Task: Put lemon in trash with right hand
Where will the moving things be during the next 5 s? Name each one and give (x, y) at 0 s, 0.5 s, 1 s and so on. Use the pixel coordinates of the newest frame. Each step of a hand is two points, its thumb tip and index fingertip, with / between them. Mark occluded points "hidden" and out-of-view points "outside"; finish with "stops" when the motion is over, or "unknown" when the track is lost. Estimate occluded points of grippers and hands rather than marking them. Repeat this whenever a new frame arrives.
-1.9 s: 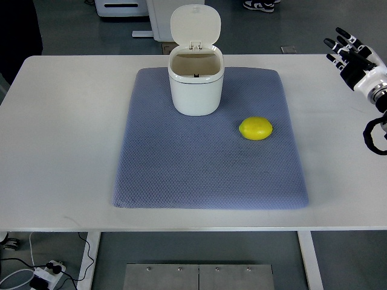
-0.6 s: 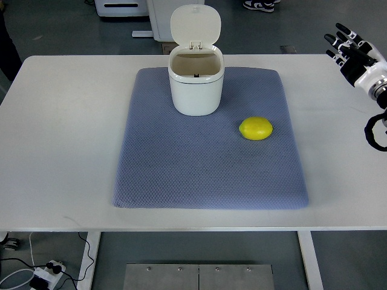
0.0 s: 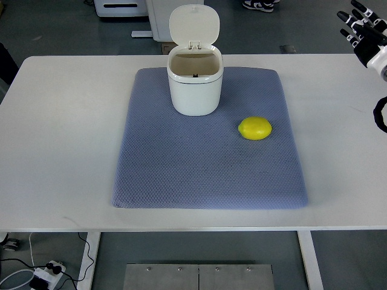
black and white robot hand: (354, 27)/(352, 2) (332, 26)/(328, 0) (318, 46)/(324, 14) (305, 85)/(308, 51) (290, 121)/(290, 85) (272, 135)/(271, 102) (260, 135)/(258, 105) (251, 136)/(248, 108) (250, 141)/(247, 113) (251, 145)/(247, 117) (250, 143)/(247, 119)

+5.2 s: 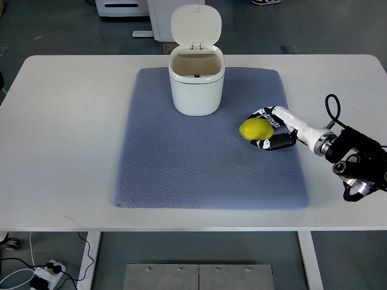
yellow lemon: (256, 129) (256, 119) (277, 69) (274, 49) (243, 35) (209, 33) (205, 37) (204, 38) (204, 62) (203, 80) hidden
black and white robot hand: (250, 142)/(247, 119) (249, 132)/(247, 109) (268, 81)/(273, 56) (264, 61)/(272, 36) (232, 48)/(241, 23) (200, 45)/(208, 20) (196, 48)/(203, 24) (195, 49)/(202, 25) (194, 55)/(199, 28) (205, 60)/(209, 30) (236, 58)/(240, 28)

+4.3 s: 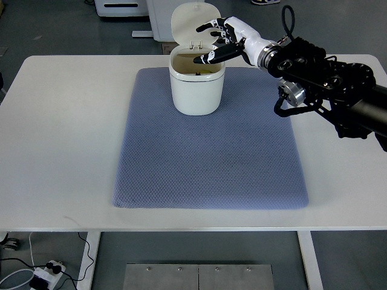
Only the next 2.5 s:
black and white robot hand: (193, 60)/(197, 30) (224, 59)/(228, 29) (254, 57)/(260, 28) (282, 56)/(290, 28) (305, 60)/(316, 37) (322, 63)/(337, 44)

